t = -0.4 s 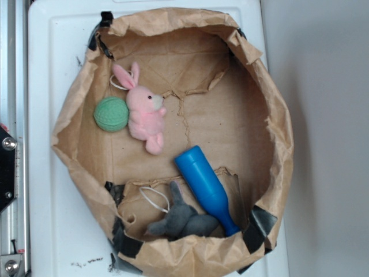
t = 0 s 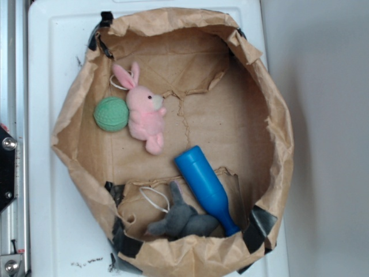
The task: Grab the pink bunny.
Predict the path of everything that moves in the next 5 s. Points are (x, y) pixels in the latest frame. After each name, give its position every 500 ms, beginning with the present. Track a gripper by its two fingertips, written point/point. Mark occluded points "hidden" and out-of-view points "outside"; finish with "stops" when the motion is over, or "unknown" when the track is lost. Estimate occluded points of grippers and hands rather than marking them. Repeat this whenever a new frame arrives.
robot gripper: outside outside outside (151, 72)/(183, 132) (150, 72)/(182, 132) (136, 84)/(167, 139) (122, 92)/(152, 143) (130, 91)/(156, 138) (145, 83)/(169, 125) (143, 84)/(163, 119) (135, 98)/(153, 129)

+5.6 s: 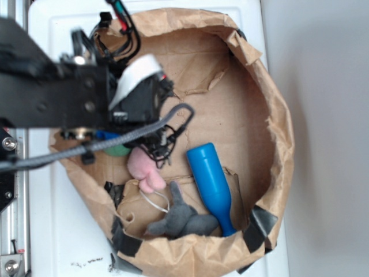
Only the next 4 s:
pink plush bunny: (145, 151) (145, 151) (145, 151) (150, 151) (160, 148) (169, 146) (175, 144) (174, 144) hidden
blue plastic bottle: (212, 186) (212, 186) (212, 186) (212, 186) (215, 185) (217, 184) (219, 184) stops
gray plush animal: (183, 219) (183, 219) (183, 219) (184, 219) (188, 219) (192, 219) (195, 218) (195, 213) (191, 215)
robot gripper: (131, 99)/(148, 128) (131, 93)/(152, 130) (131, 87)/(156, 132) (121, 109)/(147, 161) (135, 112)/(160, 163) (149, 115)/(174, 166) (157, 117)/(182, 167) (160, 120)/(182, 163) (145, 128)/(170, 173)

